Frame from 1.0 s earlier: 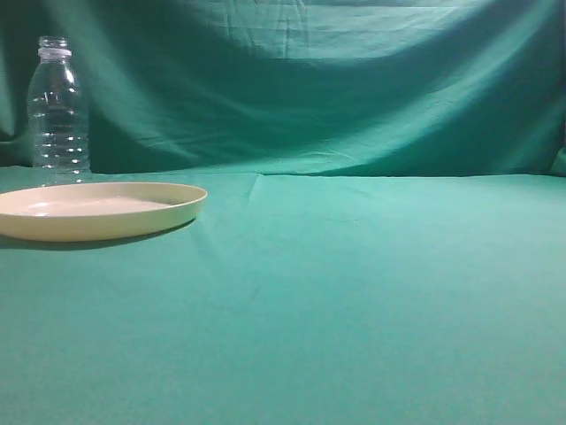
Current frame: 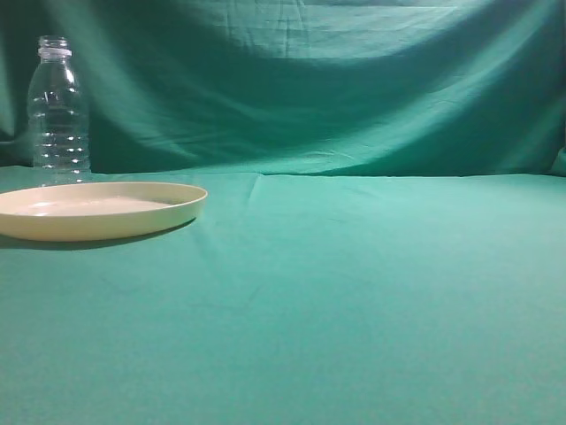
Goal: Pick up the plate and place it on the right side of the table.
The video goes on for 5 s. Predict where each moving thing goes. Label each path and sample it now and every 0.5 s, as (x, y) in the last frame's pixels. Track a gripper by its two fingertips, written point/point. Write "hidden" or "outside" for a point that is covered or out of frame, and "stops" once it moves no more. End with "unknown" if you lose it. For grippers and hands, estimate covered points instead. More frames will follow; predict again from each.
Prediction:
cream round plate: (94, 211) (94, 211) (94, 211) (94, 211) (94, 211) (94, 211) (94, 211) (94, 205) (135, 120) (325, 68) (520, 151)
black two-finger gripper: outside outside outside outside (210, 108)/(221, 110) (177, 161)/(226, 155) (159, 205)/(227, 198) (179, 191)/(210, 188) (222, 83)/(231, 81) (393, 24)/(402, 21) outside

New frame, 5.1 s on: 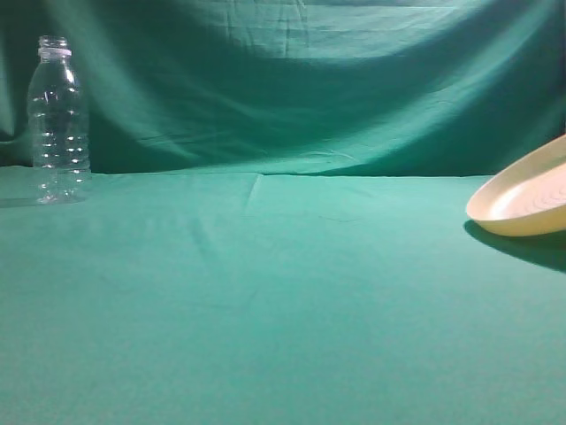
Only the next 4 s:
cream round plate: (564, 182) (560, 199) (556, 216) stops

